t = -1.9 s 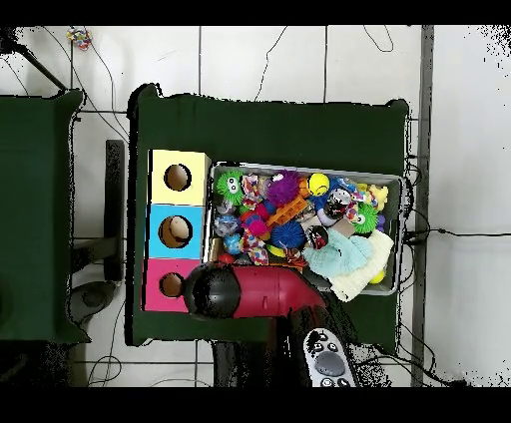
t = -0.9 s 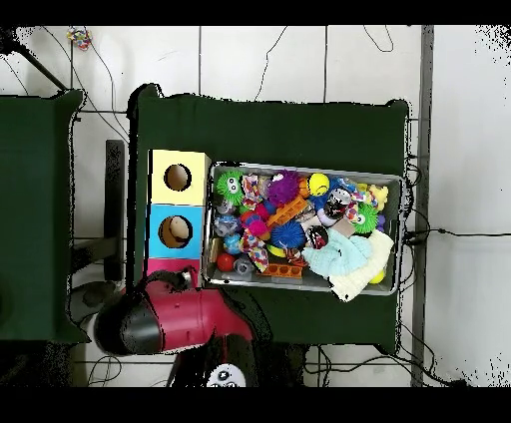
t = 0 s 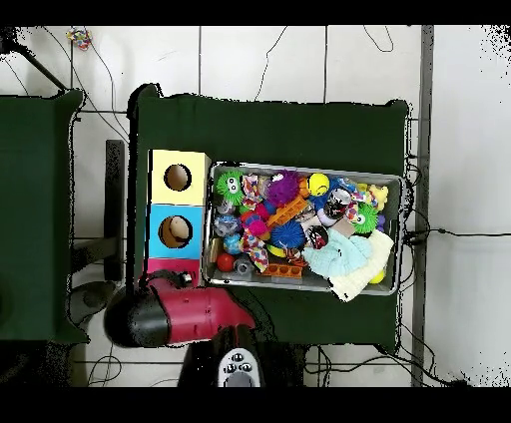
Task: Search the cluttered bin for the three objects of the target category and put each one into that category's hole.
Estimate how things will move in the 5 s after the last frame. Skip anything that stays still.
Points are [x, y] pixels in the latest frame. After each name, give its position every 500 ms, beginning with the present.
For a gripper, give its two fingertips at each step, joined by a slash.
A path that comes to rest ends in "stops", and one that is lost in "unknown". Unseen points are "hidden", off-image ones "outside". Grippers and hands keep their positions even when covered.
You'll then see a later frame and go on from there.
gripper: [177, 268]/[194, 267] [245, 261]/[262, 263] [267, 279]/[283, 280] [233, 299]/[247, 296] [228, 309]/[242, 306] [229, 309]/[243, 306] [229, 310]/[243, 307] [232, 319]/[247, 317] [233, 315]/[249, 315] [232, 306]/[249, 307] [234, 293]/[251, 293]

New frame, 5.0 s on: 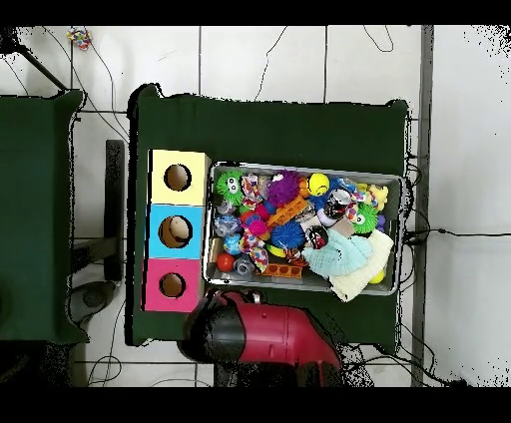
clear faceted plastic ball: [244, 265] [244, 265] [244, 265] [244, 265] [244, 265] [245, 264] [247, 263] [249, 263] [249, 263] [249, 267] [248, 277]
gripper: [235, 290]/[252, 291] [234, 273]/[251, 273] [227, 270]/[243, 269] [228, 264]/[243, 264] [233, 260]/[248, 260] [236, 259]/[250, 259] [236, 260]/[250, 260] [247, 261]/[247, 261] [248, 260]/[248, 260] [245, 269]/[245, 269] [245, 279]/[245, 279]

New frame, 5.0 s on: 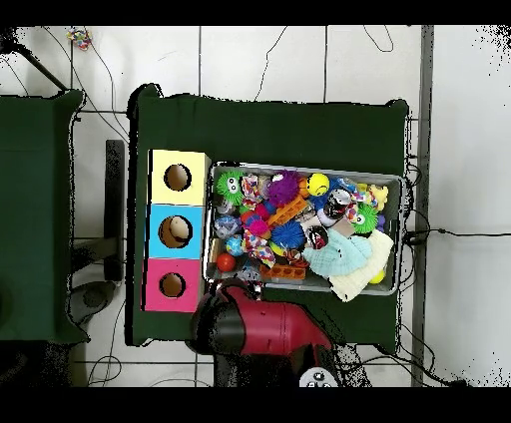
clear faceted plastic ball: [249, 276] [242, 289] [225, 272] [212, 260] [201, 252] [187, 260] [184, 262] [188, 270] [184, 285] [183, 276] [183, 264]
gripper: [245, 279]/[245, 279] [238, 290]/[238, 290] [220, 275]/[220, 275] [207, 259]/[207, 259] [196, 252]/[196, 252] [180, 260]/[180, 260] [180, 266]/[180, 266] [185, 273]/[185, 273] [181, 289]/[181, 289] [180, 278]/[180, 278] [179, 263]/[179, 263]

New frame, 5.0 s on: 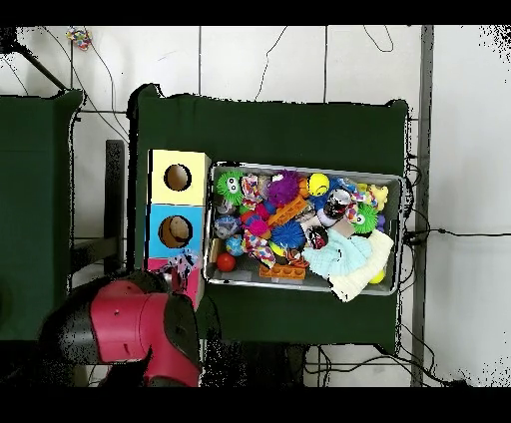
clear faceted plastic ball: [183, 264] [181, 245] [179, 232] [177, 230] [176, 230] [176, 230] hidden hidden hidden hidden hidden
gripper: [179, 263]/[179, 263] [175, 247]/[175, 247] [172, 230]/[172, 230] [172, 222]/[172, 222] [170, 219]/[170, 219] [169, 218]/[169, 218] [169, 217]/[169, 217] [181, 216]/[192, 216] [182, 217]/[196, 216] [173, 221]/[188, 220] [153, 215]/[170, 214]

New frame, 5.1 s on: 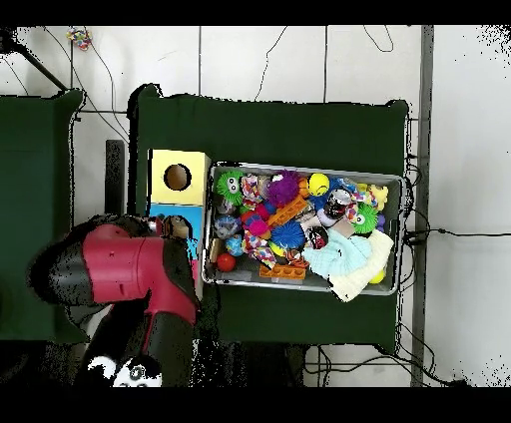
gripper: [149, 213]/[166, 213] [131, 209]/[151, 209] [156, 163]/[176, 165] [150, 149]/[170, 150] [134, 177]/[154, 178] [156, 202]/[174, 204] [180, 219]/[196, 222] [189, 230]/[205, 233] [188, 229]/[204, 231] [180, 225]/[197, 227] [171, 219]/[189, 221]

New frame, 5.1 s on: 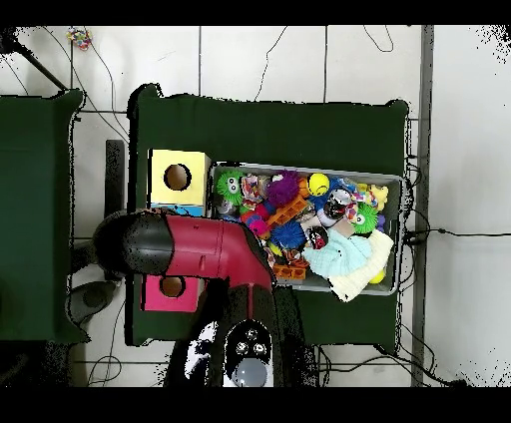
gripper: [171, 216]/[189, 219] [181, 208]/[198, 211] [208, 205]/[225, 210] [214, 216]/[231, 219] [206, 224]/[224, 226] [215, 222]/[231, 225] [220, 231]/[236, 234] [216, 243]/[232, 245] [217, 248]/[232, 250] [233, 246]/[248, 249] [233, 250]/[249, 253]

